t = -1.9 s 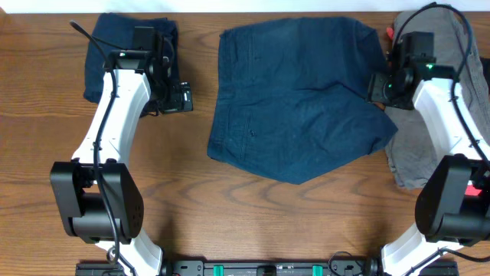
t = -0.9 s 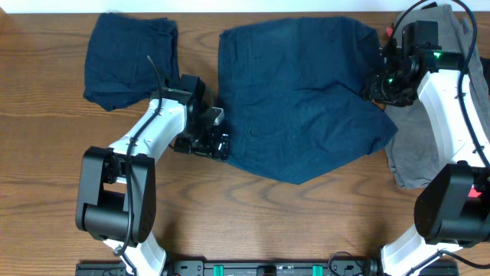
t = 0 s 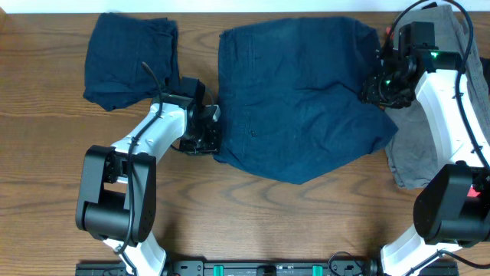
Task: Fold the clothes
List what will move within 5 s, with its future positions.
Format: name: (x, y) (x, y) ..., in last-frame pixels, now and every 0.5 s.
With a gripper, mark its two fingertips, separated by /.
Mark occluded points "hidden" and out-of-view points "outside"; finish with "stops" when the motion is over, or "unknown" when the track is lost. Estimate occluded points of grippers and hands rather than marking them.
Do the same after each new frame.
navy blue shorts: (298, 98) (295, 96) (281, 98) (270, 103) (270, 103) (271, 96) (272, 88) (272, 92) (271, 98) stops
robot's left gripper: (216, 151)/(218, 151) (203, 129)/(204, 129) (184, 108)/(185, 107) (176, 106)/(177, 106) (174, 108)/(175, 108) (174, 110)/(175, 110) (174, 115)/(175, 115) (176, 113)/(177, 113) (178, 111)/(179, 111) stops
robot's right gripper: (359, 96)/(375, 99) (343, 115)/(358, 117) (324, 144)/(339, 145) (315, 151)/(336, 151) (311, 156)/(336, 155) (333, 153)/(333, 153) (354, 75)/(354, 75) (344, 66)/(354, 67) (329, 105)/(358, 108) (310, 166)/(334, 167) (322, 170)/(330, 171)

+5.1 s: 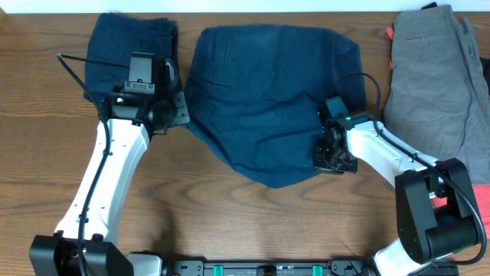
navy blue shorts: (273, 100) (276, 95) (275, 90) (271, 94) (273, 98) (273, 98) (273, 99) (268, 98) (268, 109) (270, 109) (272, 108)
robot's left gripper: (178, 110)/(179, 110) (178, 109)/(179, 109) (174, 104)/(175, 104) (180, 116)/(181, 116) (179, 116)/(180, 115) (179, 115)/(180, 115) (179, 117)/(179, 117) (168, 128)/(169, 128) (162, 143)/(163, 143) (168, 120)/(169, 120) (172, 84)/(173, 83)
robot's right gripper: (327, 170)/(327, 170) (348, 146)/(348, 146) (358, 118)/(358, 118) (334, 130)/(348, 131) (327, 164)/(343, 165) (327, 170)/(341, 171) (338, 171)/(338, 171) (376, 142)/(376, 142) (393, 135)/(393, 135) (380, 106)/(380, 106) (357, 83)/(357, 83)

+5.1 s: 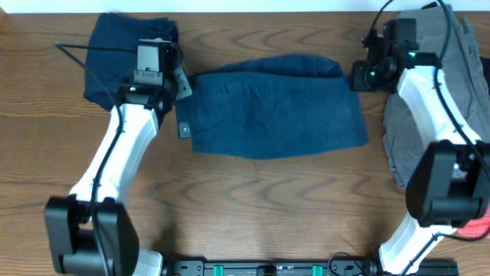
navy blue shorts: (273, 108) (272, 101) (271, 94) (270, 88) stops
robot's left gripper: (173, 78)/(174, 77) (178, 63)/(179, 63) (177, 64)/(178, 64) (169, 54)/(170, 54) (143, 60)/(177, 47) (156, 100)/(192, 93) (160, 106)/(195, 103) (159, 111)/(193, 107) (163, 103)/(197, 102) (173, 100)/(203, 99) (182, 106)/(210, 104)
robot's right gripper: (353, 77)/(353, 77) (328, 80)/(328, 80) (339, 64)/(339, 64) (343, 32)/(343, 32) (324, 39)/(356, 39) (308, 66)/(338, 62) (309, 94)/(310, 94) (316, 124)/(316, 124) (320, 131)/(320, 131) (317, 100)/(336, 96) (316, 92)/(335, 89)

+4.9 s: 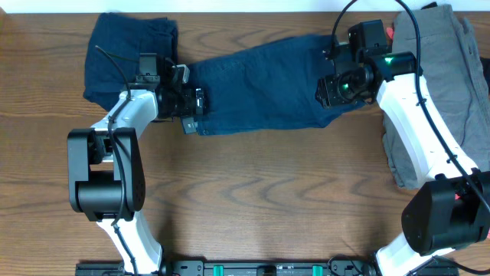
navy blue shorts: (272, 87) (279, 87) (274, 96) (254, 111) (240, 112) (249, 113) (264, 113) (269, 112) stops
robot's left gripper: (180, 106)/(208, 104) (207, 107)/(210, 107) (202, 116)/(202, 116) (186, 120)/(187, 120) (185, 96)/(185, 96) (219, 84)/(220, 85) (271, 92)/(271, 92) (278, 87)/(298, 94) (273, 86)/(300, 95) (214, 71)/(251, 76) (167, 69)/(206, 67)
robot's right gripper: (317, 95)/(336, 92) (318, 81)/(330, 79) (321, 69)/(326, 68) (312, 99)/(312, 99) (304, 115)/(304, 115) (297, 119)/(297, 119) (296, 119)/(296, 119) (295, 119)/(295, 119) (338, 85)/(338, 85) (312, 73)/(333, 73) (265, 77)/(281, 69)

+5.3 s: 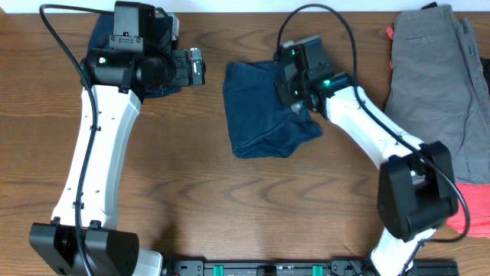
navy blue shorts: (268, 110) (279, 108) (279, 108) (279, 108) (279, 108) (276, 100) (266, 96) (266, 96) (263, 95) stops
robot's left gripper: (164, 69)/(203, 67) (166, 75)/(204, 73) (170, 78)/(209, 76) (223, 94)/(258, 102) (262, 124)/(290, 138) (238, 111)/(260, 135) (223, 98)/(244, 125) (259, 90)/(284, 115) (276, 111)/(298, 136) (269, 125)/(289, 150) (273, 130)/(279, 139)
robot's right gripper: (283, 87)/(284, 87) (299, 112)/(299, 112) (293, 109)/(308, 107) (311, 68)/(344, 70) (331, 66)/(364, 72) (336, 67)/(369, 74) (336, 70)/(369, 77) stops

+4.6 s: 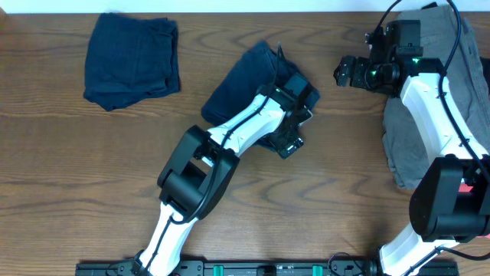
navy blue shorts: (260, 95) (261, 95) (251, 80) (213, 24) (133, 34) (116, 44) (119, 49) (121, 54) stops
robot's left gripper: (268, 126)/(288, 151) (275, 133)/(277, 135) (259, 113)/(260, 114) (205, 27)/(206, 27) (110, 7)/(112, 7) (90, 25)/(92, 25) (98, 43)/(101, 44) (122, 54)/(157, 56) (108, 22)/(141, 25) (132, 56)/(159, 58) (121, 41)/(157, 45)

